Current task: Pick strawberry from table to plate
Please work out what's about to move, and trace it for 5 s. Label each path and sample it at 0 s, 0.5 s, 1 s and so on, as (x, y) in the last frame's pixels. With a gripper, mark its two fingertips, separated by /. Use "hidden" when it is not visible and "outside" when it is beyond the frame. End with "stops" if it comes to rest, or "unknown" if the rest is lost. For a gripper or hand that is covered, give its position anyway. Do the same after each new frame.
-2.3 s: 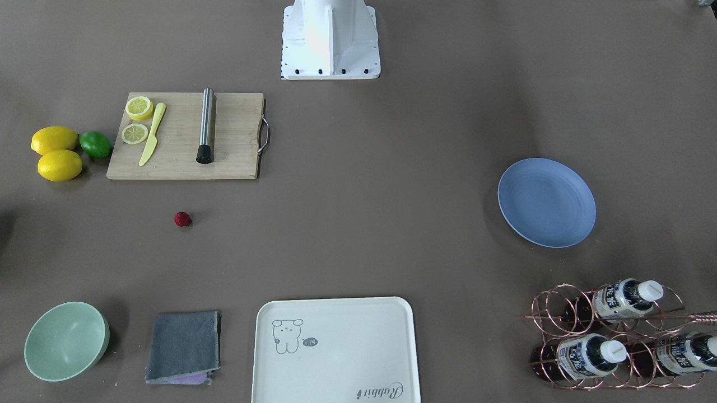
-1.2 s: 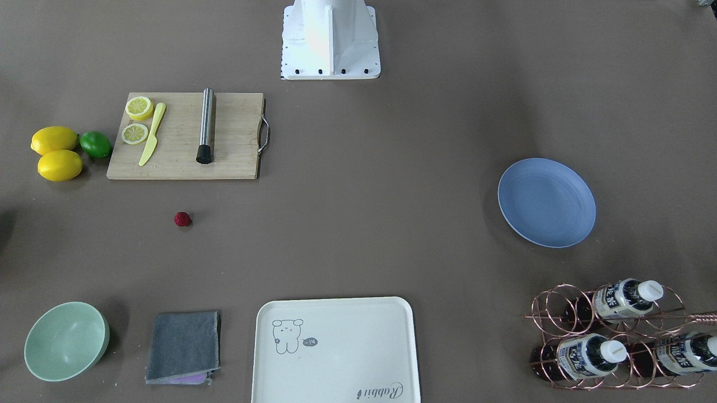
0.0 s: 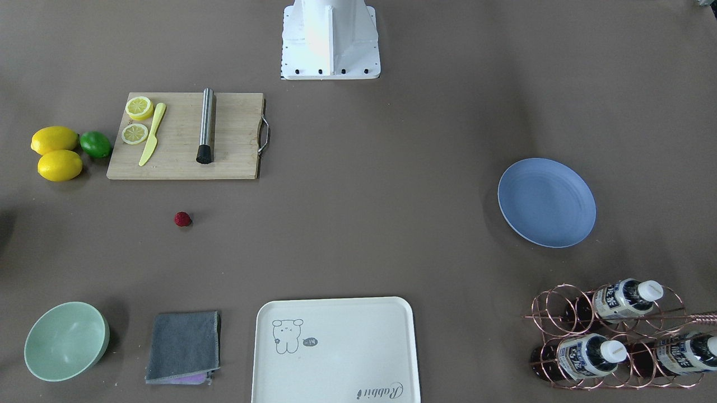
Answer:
red strawberry: (183, 219) (183, 219) (183, 219) (183, 219) (183, 219) (183, 219) (183, 219) (183, 219) (178, 223) (167, 229) (167, 229)
blue plate: (547, 203) (547, 203) (547, 203) (547, 203) (547, 203) (546, 203) (542, 205) (537, 207) (524, 209) (497, 211) (445, 202)
robot's left gripper: outside outside outside outside/(696, 167) (689, 201)/(653, 194) (645, 212)/(612, 206) (610, 217)/(584, 211) (585, 214)/(580, 213) (571, 212)/(570, 212) (544, 211)/(543, 211) (499, 207)/(498, 207)
robot's right gripper: outside outside outside (9, 186)/outside (89, 206)/(43, 215) (162, 210)/(121, 216) (190, 208)/(152, 214) (197, 209)/(167, 213) (191, 212)/(182, 213) (179, 221)/(150, 224) (169, 222)/(130, 226)

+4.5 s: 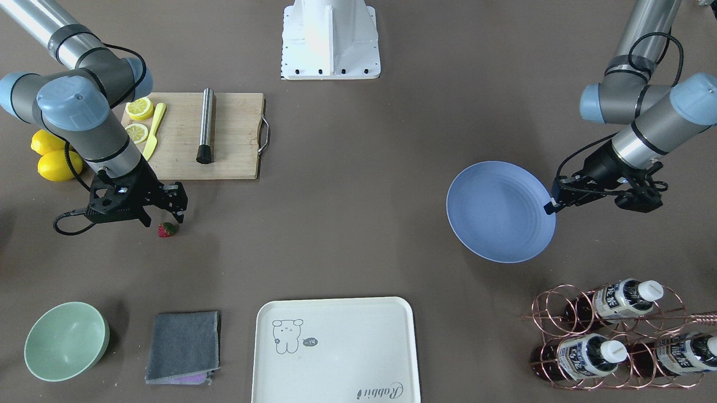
red strawberry: (167, 229) (167, 229) (167, 229) (167, 229) (168, 229) (168, 230) (167, 230) (166, 230) (182, 227) (205, 222) (260, 210)
blue plate: (501, 212) (449, 203) (398, 194) (361, 190) (357, 196) stops
robot's left gripper: (548, 212)/(547, 212) (503, 208)/(502, 208) (447, 189)/(446, 189) (403, 185)/(402, 185) (406, 192)/(399, 192) (445, 199)/(411, 197) (456, 202)/(420, 200) (464, 201)/(428, 198) (486, 204)/(449, 201) (596, 206)/(557, 199) (704, 187)/(661, 178)
robot's right gripper: (180, 221)/(153, 224) (170, 221)/(131, 226) (162, 226)/(123, 231) (159, 229)/(121, 233) (160, 231)/(122, 234) (169, 233)/(133, 236) (182, 232)/(147, 234) (183, 231)/(152, 233) (182, 230)/(166, 231) (210, 224)/(194, 225) (281, 212)/(265, 213)

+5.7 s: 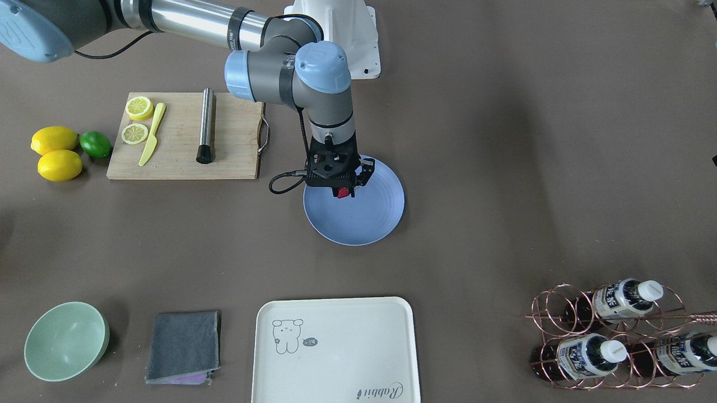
robot's right gripper: (356, 195)/(341, 194) (364, 197)/(349, 196) (365, 198)/(351, 198) (369, 202)/(343, 201) (363, 215)/(321, 216) (257, 247)/(207, 251) (66, 226)/(1, 236) outside outside outside outside

